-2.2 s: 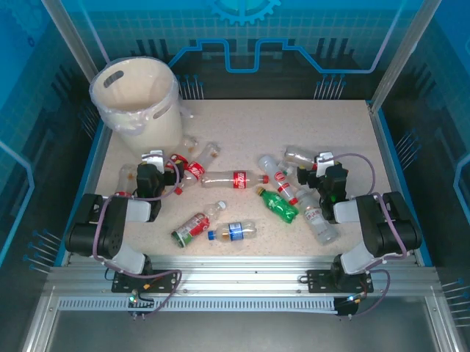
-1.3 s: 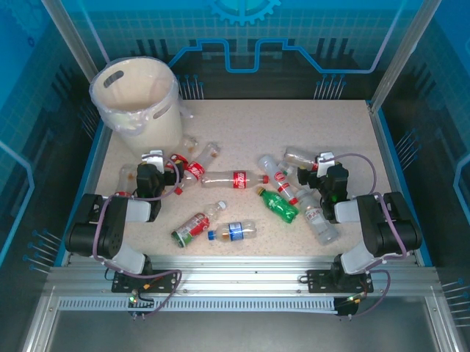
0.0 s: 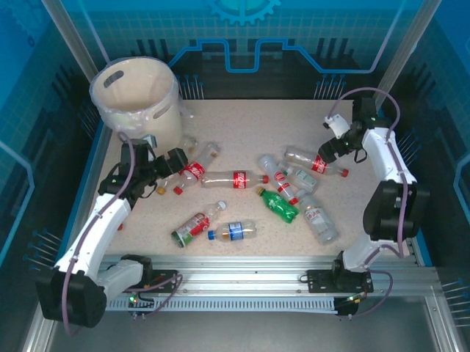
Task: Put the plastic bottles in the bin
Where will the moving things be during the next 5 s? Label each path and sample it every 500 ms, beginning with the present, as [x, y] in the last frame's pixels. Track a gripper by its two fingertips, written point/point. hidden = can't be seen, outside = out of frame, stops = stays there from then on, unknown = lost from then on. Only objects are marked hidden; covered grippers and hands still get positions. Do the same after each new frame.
clear Coca-Cola bottle with red cap: [314, 161] [314, 161] [314, 157] [314, 149] [289, 146] [258, 144] [260, 143] [260, 135] [223, 100] [144, 57] [115, 69]
robot's left gripper: [160, 167]/[182, 157] [171, 167]/[189, 155] [175, 165]/[192, 153] [182, 158]/[199, 146] [223, 147]/[239, 136] [250, 146]/[264, 137] [251, 144]/[260, 138] [253, 139]/[261, 133] [230, 87]/[238, 81] [113, 56]/[119, 50] [107, 72]/[117, 68]
robot's right gripper: [324, 155]/[343, 143] [323, 169]/[338, 158] [319, 172]/[333, 162] [319, 165]/[329, 159] [300, 146]/[312, 143] [262, 164]/[273, 162] [261, 163]/[272, 161] [257, 164]/[274, 160] [274, 156]/[293, 152] [272, 165]/[290, 161] [270, 170]/[288, 166]

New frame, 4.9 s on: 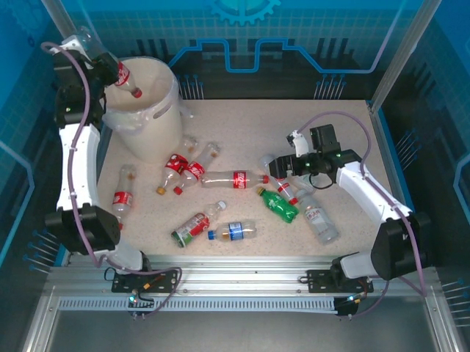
clear Coca-Cola bottle with red cap: [111, 64] [134, 91] hidden hidden hidden hidden [144, 110] [144, 110] [144, 110] [144, 110] hidden
small clear bottle with pale label: [300, 177] [300, 177] [300, 177] [300, 177] [300, 177] [300, 175] [302, 166] [295, 154] [283, 156] [282, 154] [250, 111]
robot's left gripper: [98, 64]/[107, 59] [135, 92]/[145, 90] [135, 99]/[154, 96] [130, 95]/[153, 90] [134, 87]/[164, 86] [193, 151]/[216, 146] [229, 155]/[246, 144] [261, 155]/[276, 143] [277, 155]/[289, 145] [278, 154]/[287, 147] [261, 118]/[270, 111]
robot's right gripper: [270, 169]/[288, 165] [273, 172]/[293, 166] [278, 173]/[300, 167] [298, 176]/[322, 170] [299, 185]/[319, 174] [297, 187]/[314, 178] [303, 180]/[315, 174] [291, 164]/[302, 159] [278, 171]/[288, 165] [275, 172]/[290, 164] [288, 165]/[308, 157]

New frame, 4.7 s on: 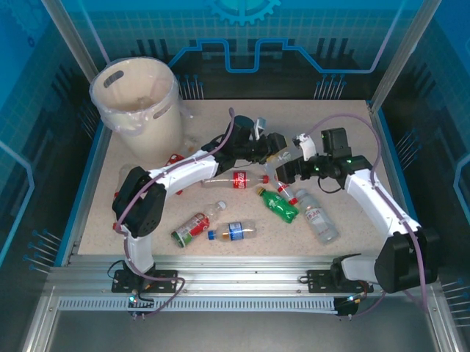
small clear bottle with pale label: [281, 153] [228, 83] [137, 59] [128, 71] [136, 89] hidden hidden hidden hidden hidden hidden
robot's left gripper: [278, 152]/[287, 145] [228, 78]/[237, 71] [110, 42]/[120, 31] [124, 73]/[137, 66] [141, 95]/[154, 90] [142, 100]/[157, 96] [135, 99]/[159, 92] [108, 68]/[138, 60] [144, 98]/[172, 92] [170, 122]/[196, 116] [181, 126]/[206, 121]
robot's right gripper: [277, 171]/[295, 163] [288, 167]/[309, 161] [290, 171]/[311, 166] [290, 171]/[312, 166] [292, 177]/[314, 171] [302, 177]/[325, 174] [315, 189]/[341, 188] [305, 201]/[329, 198] [304, 205]/[324, 202] [307, 197]/[321, 196] [303, 199]/[322, 199]

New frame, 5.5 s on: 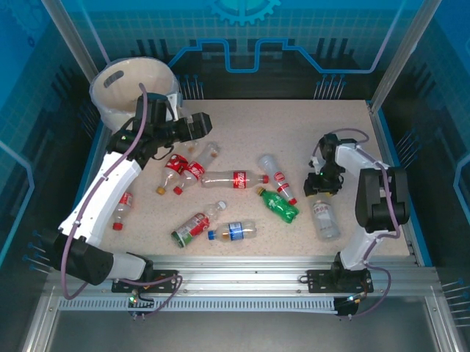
large clear bottle with white cap: [322, 213] [316, 181] [297, 172] [291, 174] [284, 167] [255, 136] [173, 61] [123, 69] [134, 91] [138, 102] [137, 110]
robot's left gripper: [184, 129]/[208, 123] [243, 148]/[261, 148] [277, 173]/[294, 179] [286, 171]/[301, 175] [288, 171]/[299, 173] [267, 142]/[278, 143] [161, 63]/[175, 57] [117, 72]/[131, 65] [134, 101]/[148, 97] [136, 108]/[156, 102] [132, 106]/[156, 99]
robot's right gripper: [309, 196]/[321, 196] [310, 152]/[320, 154] [300, 143]/[306, 147] [292, 145]/[298, 149] [292, 147]/[302, 153] [306, 149]/[317, 155] [306, 160]/[320, 165] [307, 165]/[322, 170] [304, 167]/[319, 172] [300, 169]/[316, 174] [296, 174]/[314, 176]

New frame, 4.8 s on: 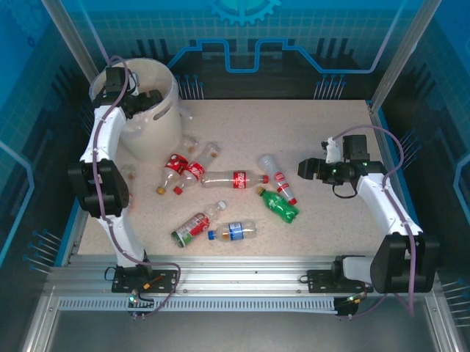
green bottle with yellow cap: [278, 205] [278, 205] [278, 205] [277, 204] [276, 201] [265, 186] [256, 180] [256, 176] [232, 140] [202, 97] [143, 78]
robot's left gripper: [134, 109]/[158, 102] [114, 86]/[143, 80] [166, 154]/[190, 149] [197, 181]/[213, 171] [207, 180]/[221, 169] [236, 182]/[249, 174] [252, 184]/[264, 178] [256, 182]/[265, 178] [252, 174]/[260, 170] [204, 101]/[215, 98] [128, 82]/[140, 75]
robot's right gripper: [299, 171]/[316, 174] [286, 185]/[306, 182] [274, 208]/[293, 202] [278, 222]/[294, 215] [279, 220]/[293, 214] [264, 205]/[277, 200] [253, 200]/[264, 196] [252, 201]/[266, 195] [261, 195]/[280, 188] [271, 199]/[292, 193] [275, 204]/[296, 198]

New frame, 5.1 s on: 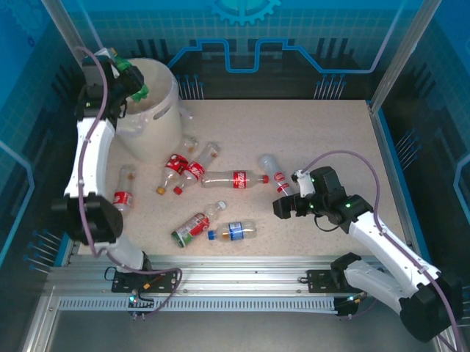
green bottle with yellow cap: [130, 76] [136, 93] [142, 100] [144, 103] [141, 105] stops
slim clear bottle with red cap: [278, 178] [278, 178] [278, 178] [278, 178] [278, 178] [278, 178] [278, 177] [278, 175] [273, 177] [268, 178] [264, 179]
robot's left gripper: [124, 81]/[136, 74] [137, 105]/[149, 101] [140, 111]/[159, 106] [138, 108]/[162, 103] [110, 92]/[141, 87] [177, 153]/[199, 148] [205, 185]/[224, 179] [219, 178]/[236, 170] [249, 179]/[265, 173] [260, 179]/[271, 175] [262, 176]/[271, 173]
robot's right gripper: [275, 205]/[297, 199] [277, 212]/[298, 206] [277, 211]/[299, 204] [281, 208]/[304, 201] [284, 197]/[307, 191] [278, 192]/[295, 185] [277, 192]/[289, 187] [278, 190]/[287, 186] [270, 195]/[278, 192] [262, 194]/[269, 192] [259, 196]/[273, 191]

